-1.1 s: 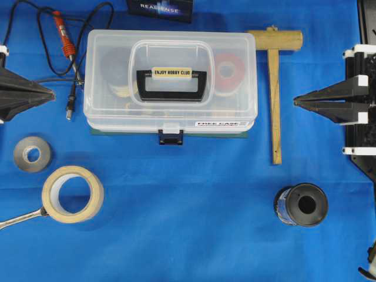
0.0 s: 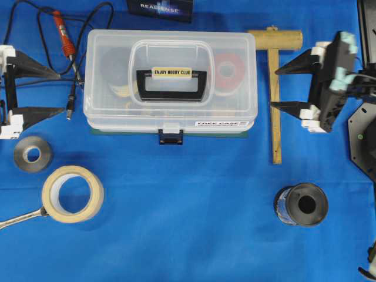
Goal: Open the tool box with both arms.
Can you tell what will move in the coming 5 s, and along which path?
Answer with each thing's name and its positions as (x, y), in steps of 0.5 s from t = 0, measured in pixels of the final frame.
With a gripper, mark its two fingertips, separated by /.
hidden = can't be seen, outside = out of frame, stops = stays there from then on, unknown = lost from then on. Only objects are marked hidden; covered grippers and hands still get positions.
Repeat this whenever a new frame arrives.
clear plastic toolbox lid: (170, 78) (170, 78) (170, 78) (170, 76) (171, 71) (169, 61) (169, 47) (170, 32) (170, 18) stops
robot's left gripper: (59, 73)/(65, 113) (71, 73)/(77, 112) (80, 69)/(88, 108) (81, 66)/(88, 106) (76, 56)/(84, 98) (67, 33)/(80, 74) (63, 19)/(79, 59) outside/(77, 26) outside/(80, 6) outside outside
robot's right gripper: (271, 107)/(281, 70) (260, 105)/(270, 69) (252, 103)/(262, 68) (253, 100)/(263, 64) (257, 89)/(268, 51) (256, 75)/(269, 38) (258, 59)/(274, 22) (263, 27)/outside (266, 4)/outside outside outside

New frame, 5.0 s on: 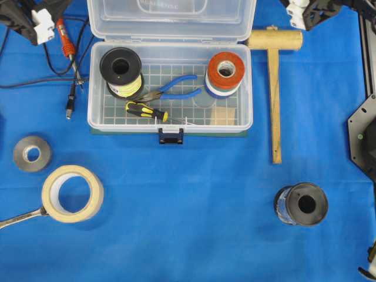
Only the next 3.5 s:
robot's left gripper: outside outside/(59, 17) (58, 35)/(70, 80) (69, 75)/(69, 122) (56, 86)/(54, 132) (51, 92)/(49, 135) stops
robot's right gripper: outside (298, 4)/outside (275, 71)/(289, 34) (268, 120)/(272, 78) (289, 127)/(293, 87) (294, 132)/(297, 94) stops

